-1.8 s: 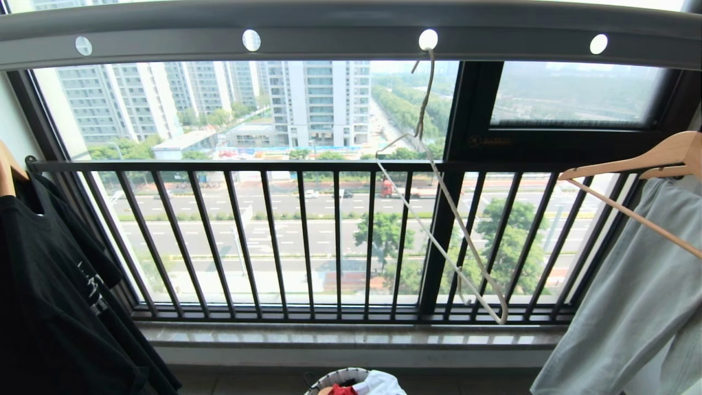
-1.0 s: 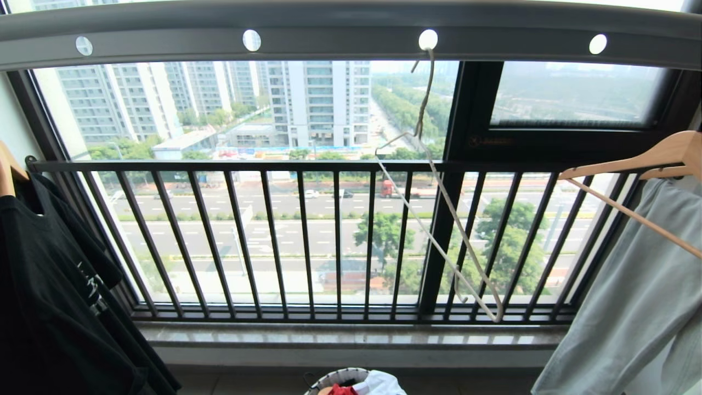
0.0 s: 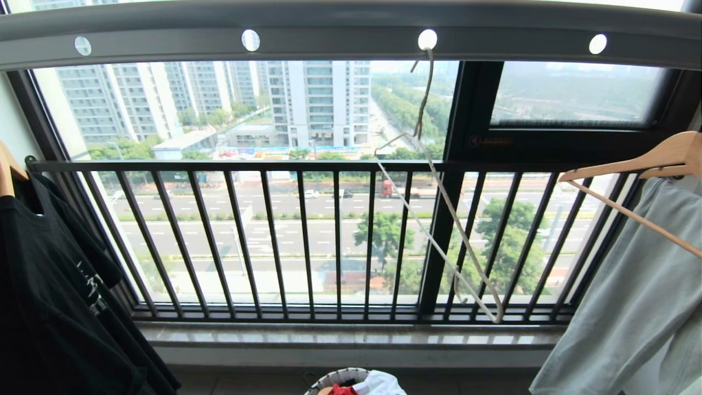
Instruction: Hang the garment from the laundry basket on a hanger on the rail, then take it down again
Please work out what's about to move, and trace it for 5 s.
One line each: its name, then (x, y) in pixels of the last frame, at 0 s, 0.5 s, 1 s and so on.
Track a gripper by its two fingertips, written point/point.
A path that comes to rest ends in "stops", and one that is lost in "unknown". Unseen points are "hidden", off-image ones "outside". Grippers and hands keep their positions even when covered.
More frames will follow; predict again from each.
white wire hanger: (438, 198) (432, 195) (434, 196) (437, 196) (439, 197) (438, 196) (432, 190) (448, 182) (460, 184) (474, 187) (494, 187)
robot's right gripper: outside outside (618, 133)/(618, 133) (491, 164)/(513, 167) (402, 187)/(460, 183) (385, 200)/(447, 186) (404, 196)/(433, 188) (418, 191)/(427, 189) (425, 192)/(433, 189) (421, 183)/(430, 180) (429, 166)/(439, 164)

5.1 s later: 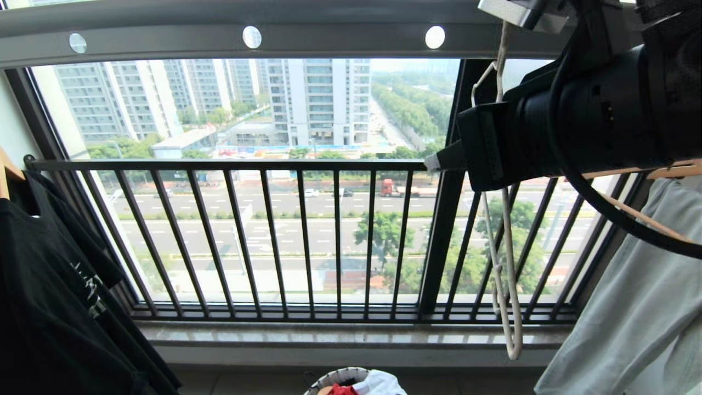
white wire hanger: (497, 187) (551, 202) (565, 235) (551, 251) (545, 249) (545, 251) (547, 250) (549, 249) (557, 246) (568, 242) (580, 237)
red T-shirt: (341, 394) (341, 394) (341, 394) (341, 394) (341, 394) (341, 394) (340, 394) (338, 394) (337, 390) (334, 381) (332, 371)
robot's right gripper: (432, 163)/(442, 161) (487, 197)/(493, 196) (525, 303)/(524, 295) (491, 303)/(491, 295) (492, 300)/(492, 292) (492, 303)/(492, 295) (493, 301)/(493, 294) (494, 301)/(494, 294) (506, 300)/(505, 292) (518, 297)/(516, 288) (522, 291)/(520, 282)

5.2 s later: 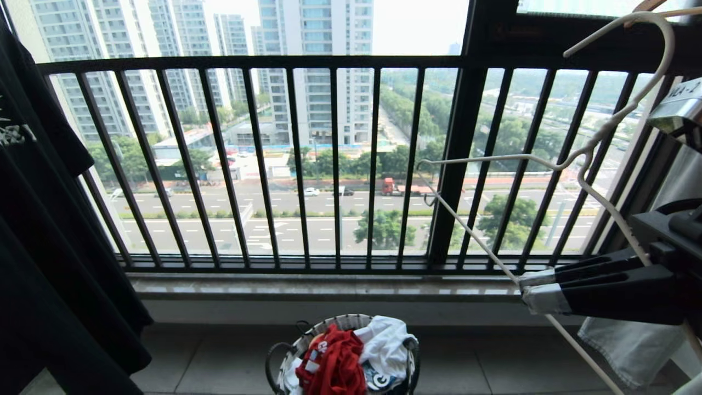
white wire hanger: (585, 235) (596, 237) (604, 236) (609, 235) (608, 235) (604, 234) (603, 229) (602, 223) (599, 216) (592, 210) (583, 206)
red T-shirt: (331, 368) (330, 356) (329, 351) stops
robot's left gripper: outside outside outside outside outside outside outside outside outside (152, 259)/(154, 260) (281, 261)/(283, 261)
robot's right gripper: (524, 290)/(523, 282) (534, 294)/(531, 284) (544, 293)/(541, 283) (546, 294)/(543, 284) (546, 294)/(543, 283) (541, 293)/(538, 283) (537, 288)/(534, 278) (537, 283)/(534, 274) (533, 272)/(531, 264) (530, 263)/(529, 256) (524, 252)/(523, 246)

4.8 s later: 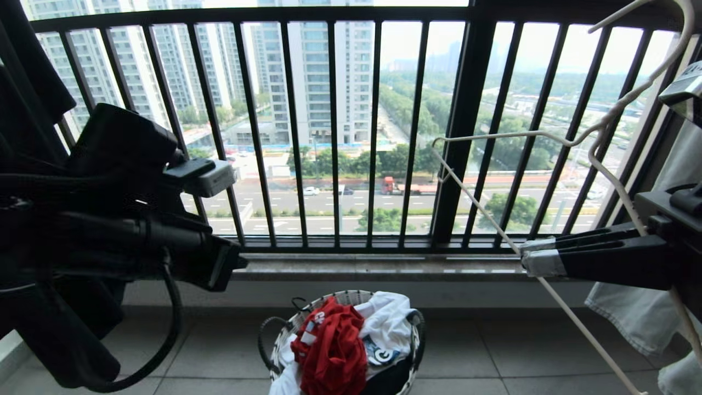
white wire hanger: (587, 206) (578, 206) (571, 209) (568, 211) (567, 210) (566, 210) stops
red T-shirt: (329, 348) (329, 348) (329, 348) (329, 348) (329, 344) (328, 337) (327, 332) (327, 328) stops
robot's left gripper: (246, 260)/(248, 261) (307, 273)/(308, 273) (318, 292)/(319, 292) (322, 297)/(324, 297) (324, 296)/(326, 296) (324, 289)/(325, 289) (324, 291)/(325, 291) (324, 283)/(326, 284) (330, 286)/(333, 287) (312, 279)/(341, 293) (306, 281)/(344, 300)
robot's right gripper: (525, 255)/(525, 249) (519, 252)/(519, 246) (513, 252)/(514, 246) stops

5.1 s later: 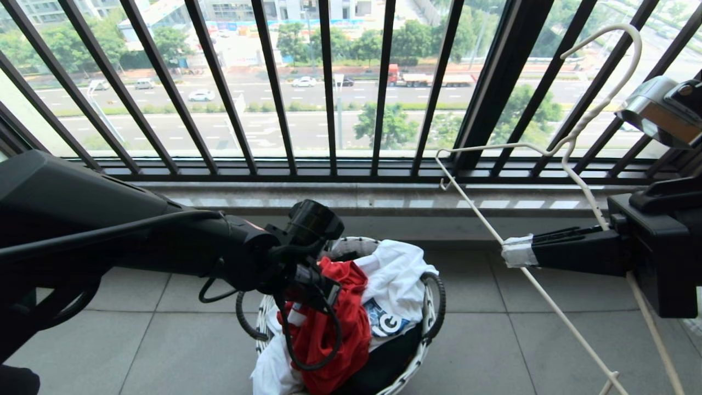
white wire hanger: (562, 210) (562, 210) (567, 207) (579, 196) (583, 192) (586, 188) (588, 186) (586, 187) (573, 194) (568, 197) (566, 198)
robot's left gripper: (309, 284)/(340, 299) (322, 286)/(324, 287) (323, 262)/(325, 263) (306, 216)/(308, 217) (268, 332)/(269, 334) (272, 348)/(282, 357) (279, 315)/(313, 340) (320, 292)/(322, 294) (318, 294)/(327, 303) (308, 280)/(334, 308) (305, 281)/(336, 314)
robot's right gripper: (508, 253)/(508, 248) (508, 253)/(508, 248) (511, 249)/(512, 244) (523, 235)/(524, 230) (526, 230)/(527, 226) (528, 226)/(530, 222) (530, 223)/(532, 219) (529, 223)/(530, 219) (518, 228)/(520, 224) (513, 230)/(514, 227) (512, 230)/(514, 227)

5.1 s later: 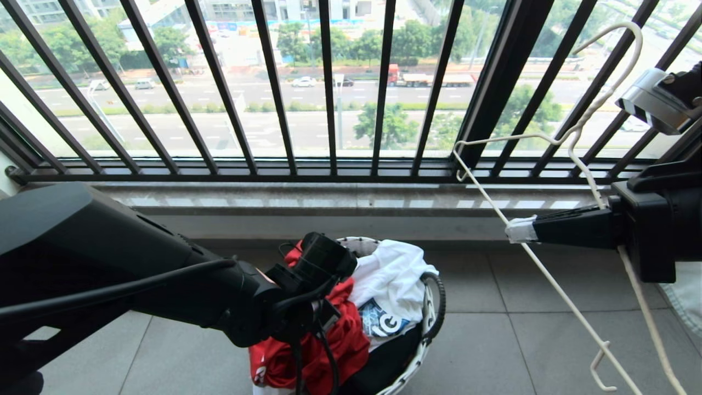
red T-shirt: (314, 318) (312, 322) (311, 321) (311, 315) (305, 319) (305, 320) (305, 322) (305, 321) (297, 316) stops
robot's left gripper: (308, 284)/(332, 309) (316, 291)/(317, 292) (313, 270)/(315, 271) (297, 242)/(299, 244) (267, 260)/(269, 261) (270, 298)/(272, 299) (275, 301)/(277, 302) (279, 297)/(281, 298) (243, 262)/(245, 263) (241, 286)/(255, 295) (248, 282)/(278, 310)

